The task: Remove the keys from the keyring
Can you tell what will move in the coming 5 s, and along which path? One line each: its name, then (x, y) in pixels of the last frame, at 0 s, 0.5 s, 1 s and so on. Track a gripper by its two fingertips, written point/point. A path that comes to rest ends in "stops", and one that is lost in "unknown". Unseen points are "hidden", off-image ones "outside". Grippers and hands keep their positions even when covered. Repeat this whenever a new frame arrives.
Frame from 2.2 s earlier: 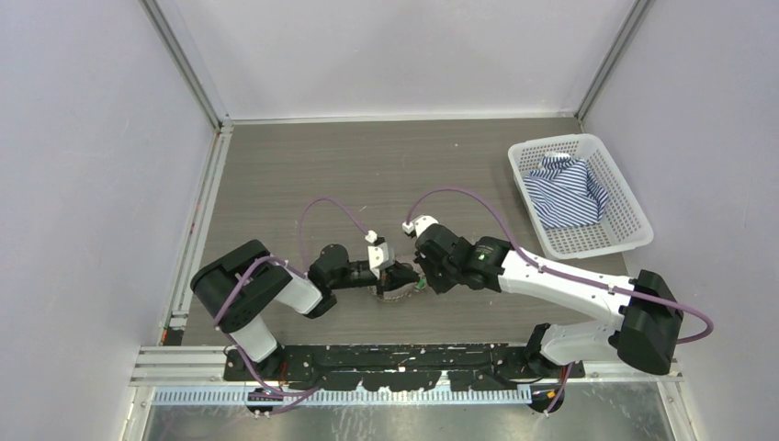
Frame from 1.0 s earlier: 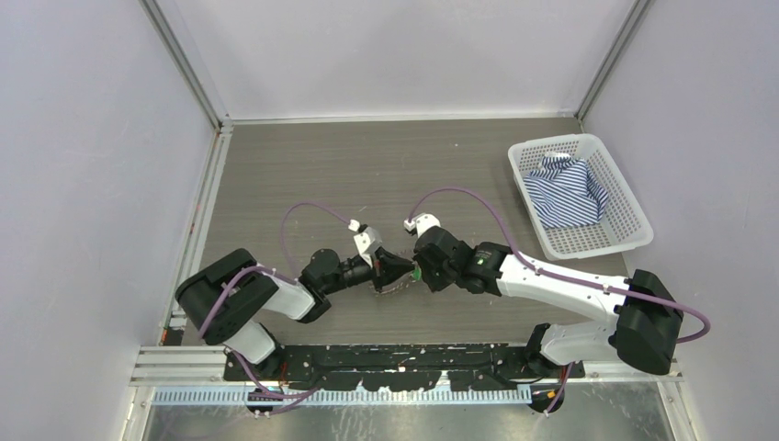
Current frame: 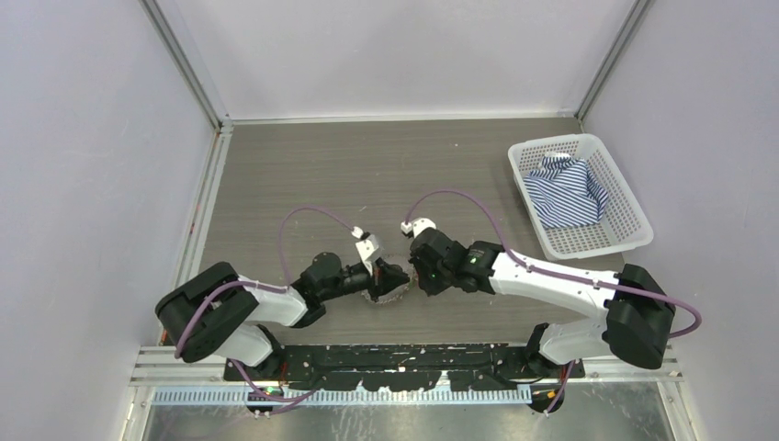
large metal keyring disc: (388, 284) (391, 297) (394, 301) (396, 301) (396, 301) (396, 301) (394, 301) (394, 301) (394, 300) (391, 297) (391, 293)
robot's left gripper: (409, 277)/(409, 277) (412, 296)/(413, 297) (414, 294)/(415, 298) (421, 297)/(422, 300) (426, 295)/(427, 299) (426, 296)/(427, 299) (426, 296)/(427, 299) (426, 297)/(426, 298) (423, 298)/(423, 299) (419, 294)/(419, 294) (420, 288)/(421, 291)
robot's right gripper: (423, 285)/(424, 284) (427, 305)/(428, 304) (431, 306)/(432, 305) (431, 302)/(432, 302) (431, 302)/(432, 302) (432, 303)/(433, 302) (432, 302)/(433, 302) (433, 302)/(433, 302) (434, 306)/(435, 306) (430, 304)/(431, 303) (431, 292)/(432, 292)

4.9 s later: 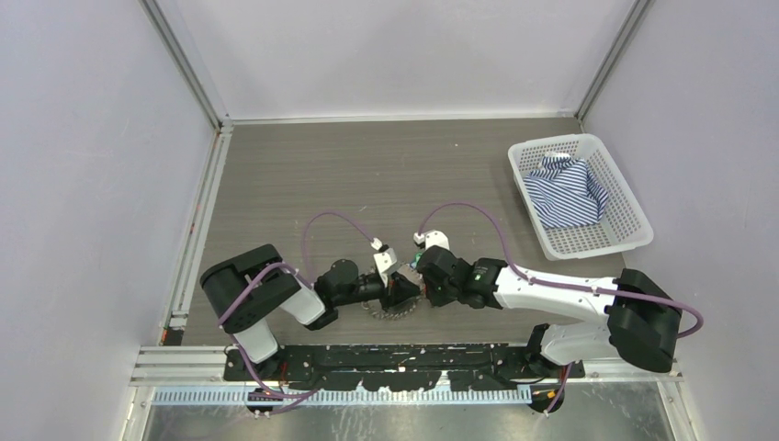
large metal keyring disc: (391, 294) (393, 292) (393, 288) (395, 289) (396, 287) (396, 287) (396, 287) (397, 286) (406, 285) stops
robot's left gripper: (420, 289)/(421, 291) (419, 287)/(421, 292) (423, 280)/(424, 285) (427, 281)/(428, 285) (426, 280)/(427, 285) (424, 281)/(424, 281) (423, 279)/(423, 280) (422, 275)/(422, 276) (418, 272)/(420, 278) (426, 264)/(427, 269) (427, 260)/(429, 267)
robot's right gripper: (431, 293)/(432, 293) (434, 292)/(435, 291) (430, 288)/(431, 288) (433, 287)/(434, 286) (432, 285)/(433, 285) (433, 287)/(434, 287) (433, 291)/(434, 291) (432, 289)/(433, 289) (441, 282)/(442, 282) (440, 275)/(440, 274) (438, 273)/(439, 272)

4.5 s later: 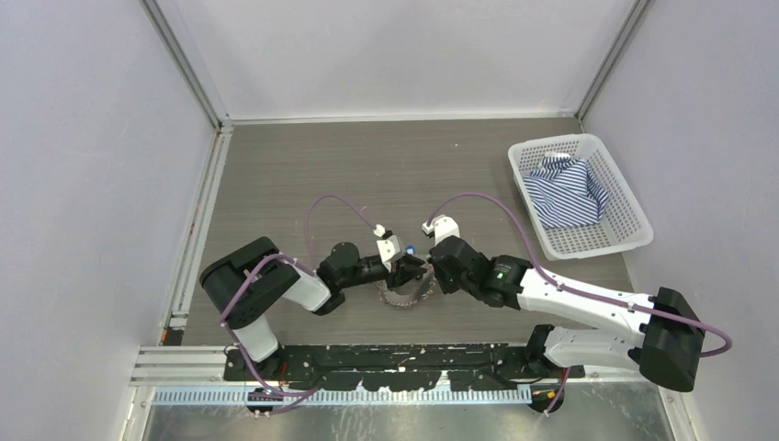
large metal keyring disc: (405, 281) (405, 282) (405, 283) (404, 287) (402, 292) (399, 293) (401, 290) (402, 288) (400, 290) (397, 292) (394, 295)
robot's left gripper: (424, 262)/(427, 268) (429, 260)/(430, 267) (432, 267)/(433, 274) (432, 275)/(432, 276) (429, 282)/(429, 283) (426, 280)/(426, 280) (427, 276)/(427, 277) (426, 271)/(426, 271) (423, 269)/(423, 270) (419, 277)/(420, 278) (415, 283)/(415, 284)
robot's right gripper: (439, 274)/(440, 274) (438, 273)/(439, 272) (438, 273)/(439, 272) (440, 276)/(441, 276) (439, 281)/(440, 280) (436, 278)/(436, 277) (437, 277)/(438, 277) (438, 273)/(439, 273) (436, 273)/(437, 272) (429, 292)/(430, 291) (425, 296)/(426, 295)

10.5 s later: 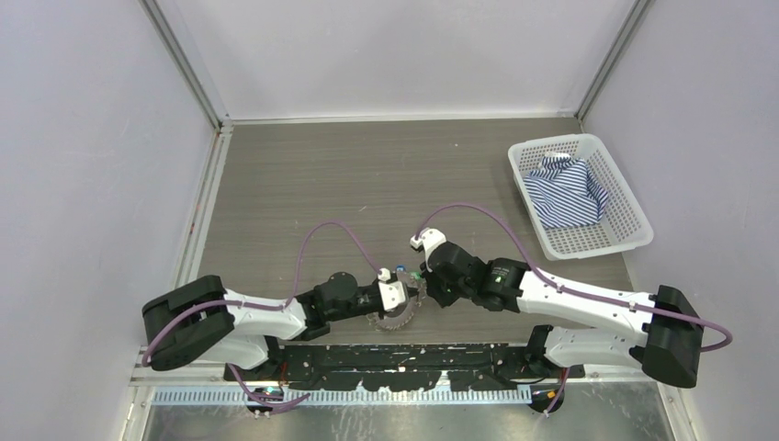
large metal keyring disc: (394, 303) (394, 305) (394, 306) (393, 310) (391, 312) (388, 312) (386, 310) (386, 309) (398, 304) (414, 297) (415, 294)
robot's left gripper: (418, 292)/(419, 293) (418, 293)/(419, 294) (419, 295)/(419, 296) (418, 302)/(418, 303) (416, 304)/(416, 305) (412, 303)/(412, 304) (411, 301)/(411, 302) (411, 299)/(411, 300) (408, 296)/(408, 297) (408, 297)/(409, 298) (410, 264)/(413, 270)
robot's right gripper: (432, 290)/(432, 289) (430, 290)/(431, 289) (429, 291)/(430, 291) (429, 299)/(430, 298) (428, 303)/(428, 302) (425, 306)/(426, 305) (424, 305)/(425, 305) (421, 305)/(422, 304) (423, 296)/(424, 296) (436, 272)/(437, 272) (433, 269)/(434, 268)

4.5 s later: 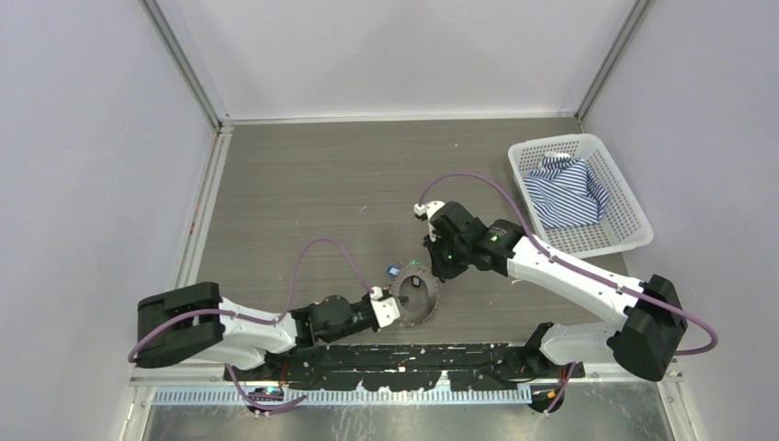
large metal keyring disc: (414, 297) (415, 294) (415, 293) (414, 294) (414, 296) (416, 298) (415, 305) (413, 312) (408, 314) (404, 315) (401, 313)
robot's left gripper: (408, 298)/(409, 298) (410, 264)/(413, 270) (424, 265)/(426, 272) (418, 261)/(422, 270) (421, 263)/(424, 271) (423, 270)/(423, 271) (424, 280)/(424, 281) (422, 285)/(423, 286) (421, 287)/(421, 288) stops
robot's right gripper: (436, 272)/(437, 272) (433, 269)/(434, 268) (430, 268)/(431, 267) (429, 270)/(429, 269) (428, 271)/(429, 270) (430, 273)/(431, 272) (434, 279)/(435, 278) (433, 285)/(434, 284) (433, 287)/(434, 287) (431, 291)/(432, 291) (430, 292)/(430, 292)

